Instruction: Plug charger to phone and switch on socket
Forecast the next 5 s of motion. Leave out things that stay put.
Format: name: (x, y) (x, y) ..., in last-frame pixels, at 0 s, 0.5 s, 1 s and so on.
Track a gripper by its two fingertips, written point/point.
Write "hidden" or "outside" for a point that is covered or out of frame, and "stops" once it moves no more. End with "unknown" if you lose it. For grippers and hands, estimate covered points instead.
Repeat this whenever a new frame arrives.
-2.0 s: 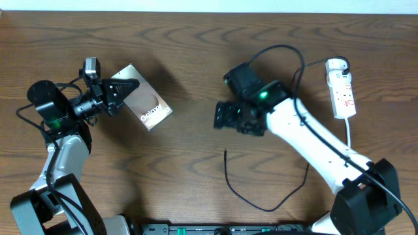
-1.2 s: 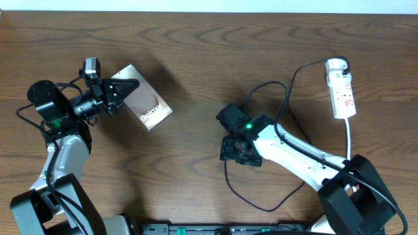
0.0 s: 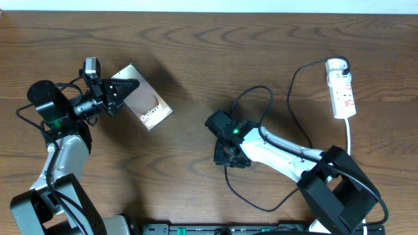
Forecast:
robot's right gripper: (222, 160)/(233, 162) (222, 161)/(229, 162) (225, 164)/(225, 164) (235, 176)/(235, 176) (231, 185)/(231, 185) (229, 186)/(230, 186) (223, 186)/(232, 186) (221, 185)/(232, 186) (218, 183)/(230, 184) (224, 182)/(227, 182) (227, 183)/(227, 183)

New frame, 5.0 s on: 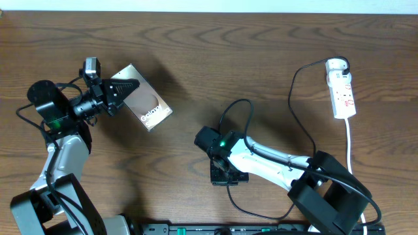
Galaxy smartphone: (142, 97) (142, 97) (142, 97) (144, 98) (157, 101) (166, 103) (168, 103) (169, 104) (169, 102) stops
black charger cable: (293, 146) (294, 147) (287, 143) (280, 139) (274, 135) (271, 132) (269, 130) stops
robot's left gripper: (137, 83)/(137, 83) (137, 83)/(137, 83) (137, 83)/(137, 83) (137, 83)/(137, 83) (155, 86)/(155, 85) (166, 88)/(166, 88) (166, 88)/(166, 88) (166, 89)/(166, 88) (170, 89)/(170, 89) (169, 84)/(169, 84) (169, 84)/(169, 84)
robot's right gripper: (227, 183)/(227, 183) (227, 187)/(227, 187) (212, 169)/(212, 169) (202, 169)/(202, 169) (197, 164)/(197, 164) (190, 154)/(190, 154) (189, 152)/(189, 152) (189, 149)/(189, 149) stops

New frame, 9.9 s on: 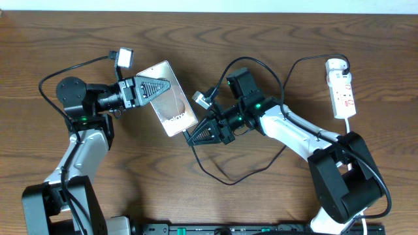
Galaxy smartphone: (167, 99) (167, 97) (165, 96) (167, 101) (161, 101) (149, 98) (147, 107) (147, 136) (143, 151) (149, 159) (152, 161)
black charger cable: (268, 125) (268, 125) (268, 124) (268, 126) (267, 126) (264, 123) (264, 125) (266, 134) (266, 138) (268, 141) (269, 142)
robot's left gripper: (168, 83)/(168, 84) (168, 83)/(168, 83) (166, 81)/(166, 82) (169, 88)/(169, 88) (166, 88)/(166, 88) (139, 83)/(139, 83) (141, 93)/(140, 92) (141, 126)/(141, 125) (136, 142)/(137, 141) (142, 151)/(142, 150) (141, 157)/(144, 151)
robot's right gripper: (189, 142)/(189, 142) (188, 140)/(188, 140) (187, 136)/(187, 136) (192, 142)/(183, 130) (193, 139)/(185, 128) (203, 120)/(199, 113) (199, 114)/(206, 113) (201, 116)/(212, 116) (202, 120)/(216, 120) stops

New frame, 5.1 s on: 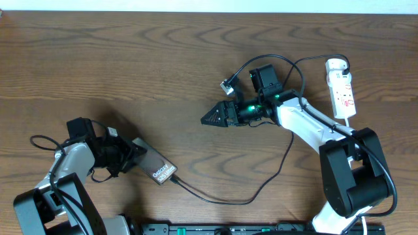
robot's left gripper: (140, 158)/(145, 150) (141, 161)/(146, 151) (135, 157)/(145, 142) (128, 136)/(143, 120) stops
robot's right gripper: (203, 121)/(216, 121) (203, 121)/(216, 121) (204, 122)/(218, 122) (237, 110)/(266, 109) (318, 81)/(359, 92) (329, 89)/(370, 102) (329, 91)/(369, 103) (335, 93)/(365, 107) (359, 79)/(380, 88) (362, 69)/(382, 75) (337, 77)/(354, 82)

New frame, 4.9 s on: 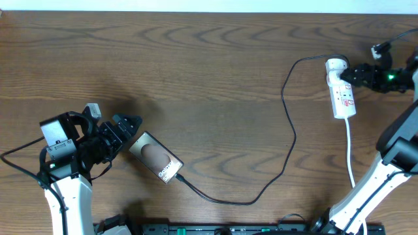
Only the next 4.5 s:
robot's right gripper: (342, 76)/(360, 81) (332, 77)/(349, 80) (333, 79)/(351, 84) (333, 79)/(351, 85) (327, 77)/(346, 81) (327, 76)/(347, 81) (327, 77)/(347, 81) (327, 77)/(347, 82) stops

